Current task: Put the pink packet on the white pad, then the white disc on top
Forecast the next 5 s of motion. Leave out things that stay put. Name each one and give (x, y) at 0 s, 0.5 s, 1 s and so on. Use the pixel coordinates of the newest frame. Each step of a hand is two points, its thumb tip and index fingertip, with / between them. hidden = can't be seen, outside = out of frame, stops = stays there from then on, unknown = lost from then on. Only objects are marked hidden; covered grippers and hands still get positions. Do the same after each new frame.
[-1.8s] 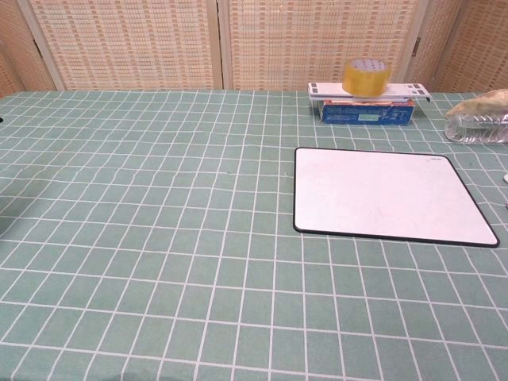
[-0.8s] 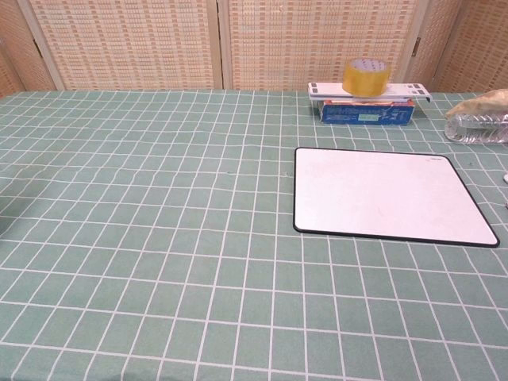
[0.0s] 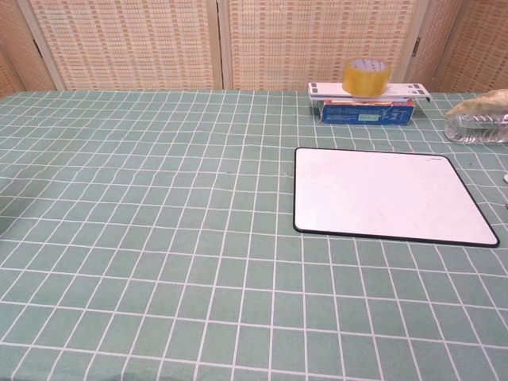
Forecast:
pink patterned packet: (506, 206) (506, 206) (506, 206) (506, 206) (506, 204) (506, 204) (483, 183) (450, 168) (392, 178) (386, 188) (386, 188)
right robot hand: outside outside outside outside outside outside outside (458, 182)/(441, 154) (399, 189)/(383, 161) (413, 189)/(390, 150) (484, 171)/(465, 137)

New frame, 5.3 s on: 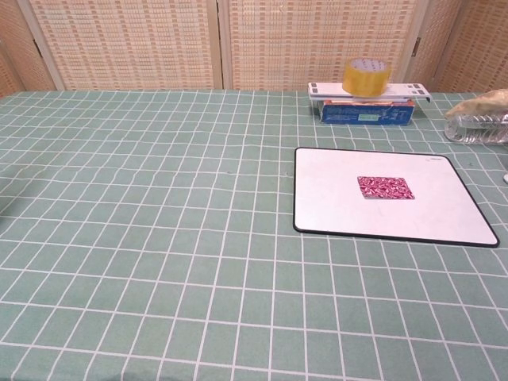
white disc: (506, 179) (506, 179) (506, 179) (506, 179) (506, 179) (506, 179) (506, 178) (486, 173) (432, 164) (396, 174) (386, 182)
right robot hand: outside outside outside (506, 190)/(506, 169) (506, 191)/(506, 172) (506, 191)/(506, 173) (506, 188)/(506, 172) (489, 181)/(485, 165) (434, 173)/(429, 156) (397, 182)/(393, 166) (392, 193)/(381, 170)

